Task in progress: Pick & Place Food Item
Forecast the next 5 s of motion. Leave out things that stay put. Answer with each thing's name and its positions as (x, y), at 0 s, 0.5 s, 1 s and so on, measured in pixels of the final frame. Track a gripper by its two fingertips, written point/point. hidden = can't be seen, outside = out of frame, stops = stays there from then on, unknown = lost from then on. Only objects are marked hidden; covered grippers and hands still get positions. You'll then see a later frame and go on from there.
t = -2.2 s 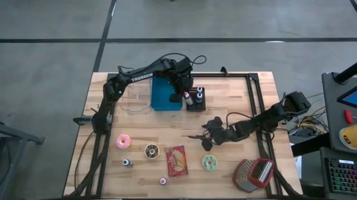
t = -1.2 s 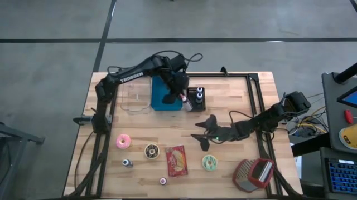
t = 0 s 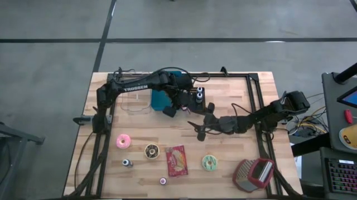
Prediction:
pink bottle with white cap: (185, 109) (186, 109) (187, 109) hidden hidden hidden hidden (191, 111) (192, 106) (193, 99) (194, 98)
robot's left gripper: (184, 105)/(182, 108) (185, 105)/(183, 108) (188, 105)/(185, 108) (190, 107)/(188, 110) (191, 107)/(189, 111) (191, 107)/(189, 111) (192, 106)/(189, 110) (192, 101)/(188, 109) (185, 81)/(184, 92) (174, 87)/(173, 97) (160, 89)/(162, 99)
robot's right gripper: (188, 121)/(192, 112) (188, 114)/(192, 106) (188, 111)/(192, 104) (188, 111)/(192, 104) (189, 112)/(192, 106) (189, 111)/(191, 106) (189, 111)/(191, 106) (189, 111)/(191, 106) (189, 109)/(192, 104) (190, 98)/(193, 94) (190, 97)/(194, 93)

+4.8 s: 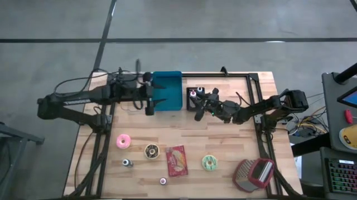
pink bottle with white cap: (194, 98) (195, 99) (192, 98) (191, 100) (191, 101) (191, 102) (190, 103) stops
robot's left gripper: (166, 88)/(167, 99) (158, 88)/(159, 98) stops
robot's right gripper: (191, 96)/(194, 93) (192, 98)/(196, 94) (190, 97)/(193, 94) (189, 98)/(192, 95) (188, 100)/(192, 97) (189, 100)/(192, 97) (187, 102)/(190, 99) (186, 103)/(190, 100) (186, 104)/(191, 100) (186, 103)/(191, 99) (186, 100)/(191, 96)

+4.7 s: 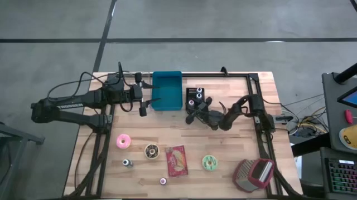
robot's left gripper: (160, 88)/(161, 98) (160, 89)/(161, 99) (160, 91)/(161, 101) (158, 103)/(157, 113) (157, 128)/(153, 137) (152, 154)/(146, 164) (155, 161)/(148, 171) (155, 134)/(150, 145) (147, 123)/(144, 134) stops
robot's right gripper: (185, 103)/(190, 98) (187, 97)/(193, 92) (193, 100)/(199, 94) (201, 116)/(205, 108) (198, 120)/(201, 112) (197, 122)/(201, 114) (196, 133)/(197, 125) (187, 148)/(187, 139) (175, 170)/(174, 162) (171, 176)/(170, 169) (167, 182)/(165, 175)

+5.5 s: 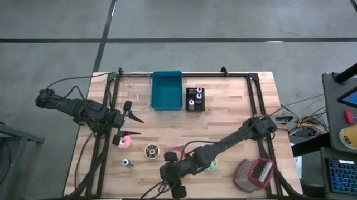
robot's right gripper: (164, 184)/(163, 178) (163, 185)/(162, 179) (162, 185)/(161, 179) (163, 185)/(162, 179) (162, 184)/(162, 180) (162, 182)/(162, 181) (162, 182)/(162, 181) (164, 178)/(164, 178) (165, 168)/(165, 168) (166, 157)/(166, 157) (163, 144)/(163, 143)

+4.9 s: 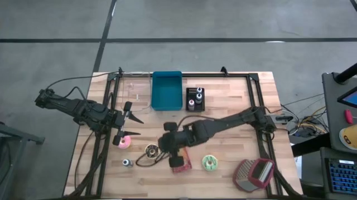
purple bottle with white cap: hidden hidden (168, 108) (173, 96) (181, 88) (186, 88) (189, 90) (189, 90) (190, 92) stops
robot's left gripper: (144, 123)/(141, 134) (144, 123)/(141, 134) (144, 123)/(141, 134) (144, 115)/(143, 126) (143, 106)/(143, 117) (143, 101)/(144, 112) stops
robot's right gripper: (163, 148)/(163, 148) (164, 138)/(164, 138) (165, 118)/(165, 118) (171, 88)/(171, 88) (180, 80)/(180, 79) (184, 79)/(185, 79) (189, 82)/(189, 82) (186, 83)/(186, 83) (188, 85)/(188, 85) stops

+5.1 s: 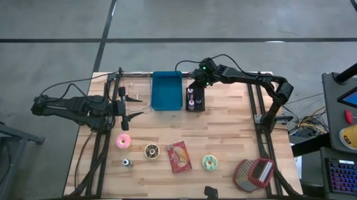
robot's left gripper: (143, 101)/(144, 112) (143, 101)/(144, 112) (143, 101)/(144, 112) (143, 101)/(144, 112) (143, 101)/(144, 112) (142, 99)/(144, 109) (143, 99)/(144, 110) (143, 106)/(144, 116) (143, 105)/(144, 116) (143, 106)/(144, 116) (139, 123)/(137, 132)
robot's right gripper: (189, 88)/(189, 88) (190, 90)/(190, 88) (189, 90)/(190, 87) (188, 87)/(189, 84) (186, 85)/(187, 82) (184, 90)/(184, 86) (188, 99)/(187, 96) (196, 100)/(196, 96) (198, 104)/(197, 101) (193, 119)/(192, 115) (192, 119)/(191, 116)

